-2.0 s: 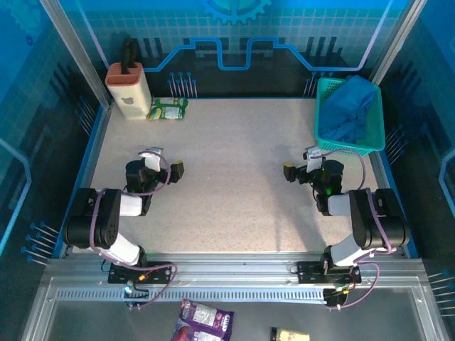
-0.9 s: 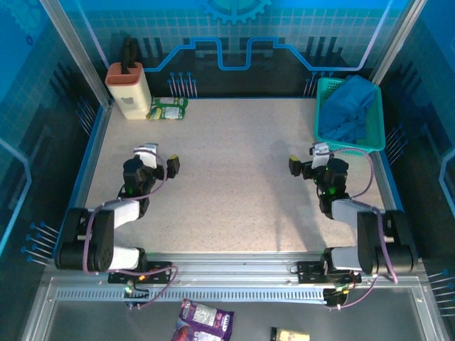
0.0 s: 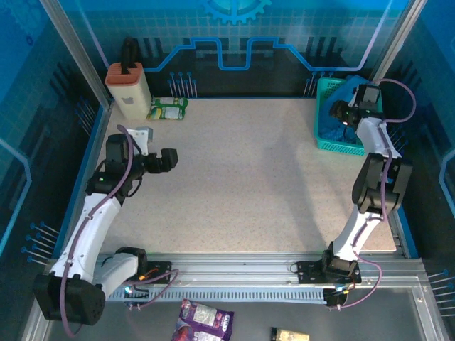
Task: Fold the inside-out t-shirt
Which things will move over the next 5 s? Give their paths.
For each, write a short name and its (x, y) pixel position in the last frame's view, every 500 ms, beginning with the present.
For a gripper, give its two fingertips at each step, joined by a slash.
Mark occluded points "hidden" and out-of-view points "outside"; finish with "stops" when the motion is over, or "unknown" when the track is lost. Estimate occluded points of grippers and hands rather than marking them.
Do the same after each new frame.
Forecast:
blue t-shirt: (346, 110) (346, 110) (342, 109) (316, 116) (256, 126) (223, 160) (240, 176) (240, 176) (241, 176) (242, 168) (246, 153)
robot's left gripper: (149, 153)/(174, 153) (150, 157)/(175, 157) (148, 155)/(172, 155) (153, 146)/(175, 144) (170, 143)/(191, 141) (166, 144)/(188, 141) (193, 175)/(207, 173) (201, 193)/(214, 188) (205, 182)/(207, 181) (200, 155)/(200, 155) (183, 130)/(183, 130)
robot's right gripper: (334, 111)/(346, 116) (332, 131)/(335, 133) (341, 103)/(342, 103) (319, 56)/(320, 56) (252, 64)/(252, 64) (282, 129)/(287, 130) (285, 168)/(294, 170) (286, 176)/(300, 178) (284, 162)/(294, 163) (294, 154)/(294, 154) (328, 115)/(329, 115)

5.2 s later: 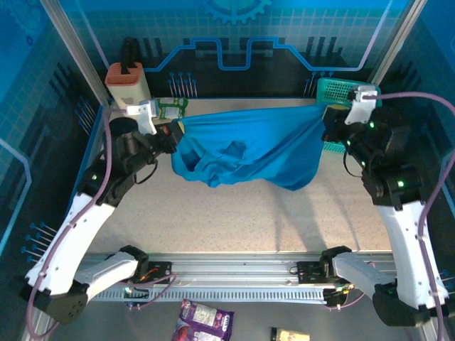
blue t-shirt: (248, 146) (254, 179) (254, 179) (255, 179) (247, 163) (243, 151) (248, 153) (253, 156) stops
robot's left gripper: (181, 124)/(181, 124) (187, 152)/(197, 149) (182, 184)/(198, 183) (185, 192)/(187, 191) (185, 175)/(186, 175) (164, 78)/(165, 78) (203, 53)/(204, 53) (202, 121)/(213, 117) (249, 164)/(254, 169) (264, 173)/(268, 182) (257, 170)/(257, 171)
robot's right gripper: (328, 107)/(329, 107) (296, 146)/(307, 146) (295, 169)/(309, 170) (317, 189)/(331, 195) (316, 191)/(316, 191) (329, 150)/(329, 150) (282, 146)/(283, 146) (283, 145)/(284, 145) (292, 135)/(292, 135) (291, 128)/(292, 128) (298, 127)/(298, 127)

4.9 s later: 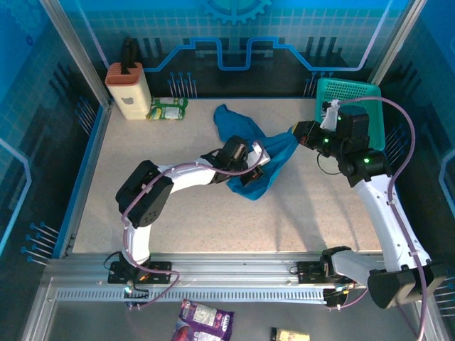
blue t-shirt: (254, 153) (255, 152) (252, 152) (247, 152) (241, 157) (235, 164) (238, 162) (239, 162) (239, 160) stops
robot's left gripper: (262, 173)/(262, 173) (228, 148)/(228, 148) (222, 154)/(222, 154) (227, 146)/(227, 146) (216, 161)/(216, 161) (195, 199)/(200, 199) (227, 162)/(239, 167) (236, 158)/(238, 158) (236, 134)/(236, 134) (234, 134)/(235, 134) (234, 143)/(234, 143)
robot's right gripper: (294, 127)/(295, 128) (300, 125)/(300, 126) (287, 137)/(294, 139) (250, 183)/(251, 182) (235, 157)/(236, 157) (251, 134)/(252, 134) (242, 132)/(242, 132) (244, 130)/(244, 130) (258, 144)/(262, 144) (239, 181)/(239, 180) (223, 150)/(225, 149)

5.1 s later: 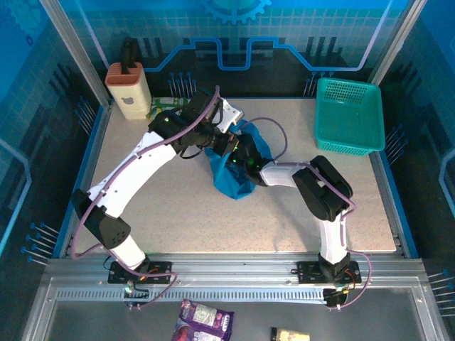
blue t-shirt: (237, 158) (232, 152) (237, 165) (239, 168) (236, 163) (230, 178) (224, 179) (227, 169) (238, 138) (243, 136) (247, 141)
robot's left gripper: (235, 144)/(235, 144) (231, 144)/(231, 145) (214, 140)/(214, 140) (209, 149)/(209, 149) (175, 157)/(175, 157) (169, 156)/(169, 156) (170, 159)/(170, 158) (169, 159)/(169, 159) (163, 148)/(163, 148) (156, 138)/(156, 138) (168, 135)/(168, 135)
robot's right gripper: (219, 147)/(222, 147) (211, 157)/(225, 153) (239, 172)/(240, 171) (248, 156)/(249, 156) (291, 133)/(292, 133) (294, 170)/(303, 173) (256, 185)/(268, 182) (269, 183)/(269, 183) (324, 112)/(324, 112) (353, 129)/(353, 129) (329, 147)/(335, 149)

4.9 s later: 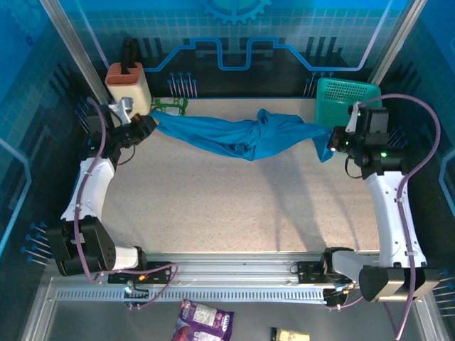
blue t-shirt: (247, 135) (244, 165) (244, 171) (245, 171) (245, 171) (250, 167) (256, 161) (259, 161) (256, 168) (252, 176) (252, 177)
robot's left gripper: (158, 121)/(158, 121) (177, 167)/(177, 167) (176, 164)/(176, 164) (175, 164)/(175, 164) (174, 165)/(174, 165) (167, 151)/(167, 151) (154, 140)/(154, 140) (179, 157)/(179, 157) (174, 163)/(179, 159) (166, 166)/(173, 162) (174, 178)/(183, 174)
robot's right gripper: (336, 134)/(337, 134) (280, 166)/(287, 166) (237, 186)/(246, 185) (252, 159)/(263, 158) (260, 160)/(261, 160) (294, 103)/(295, 103) (356, 84)/(357, 84) (311, 153)/(318, 154) (258, 165)/(266, 163) (244, 168)/(253, 164) (251, 159)/(251, 159)

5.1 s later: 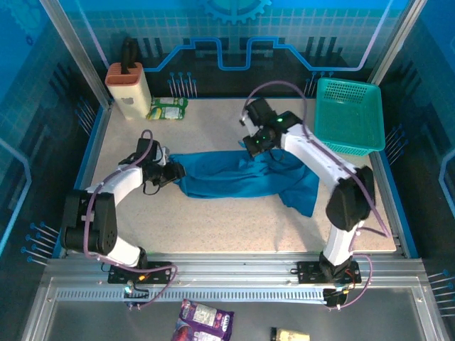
blue t-shirt: (252, 177) (264, 160) (270, 185) (270, 185) (270, 185) (269, 184) (263, 164) (256, 145) (251, 170) stops
robot's left gripper: (174, 178)/(183, 174) (176, 178)/(180, 176) (181, 171)/(187, 169) (212, 158)/(219, 159) (207, 160)/(211, 161) (210, 159)/(210, 159) (173, 76)/(173, 76) (165, 147)/(165, 147) (172, 195)/(177, 191) (182, 183)/(190, 182) (173, 188)/(182, 189)
robot's right gripper: (253, 147)/(253, 147) (315, 105)/(316, 105) (328, 176)/(329, 176) (320, 188)/(321, 188) (321, 185)/(321, 185) (322, 178)/(323, 178) (359, 91)/(360, 91) (343, 153)/(344, 153) (323, 191)/(329, 197) (315, 183)/(324, 187) (306, 190)/(320, 194)

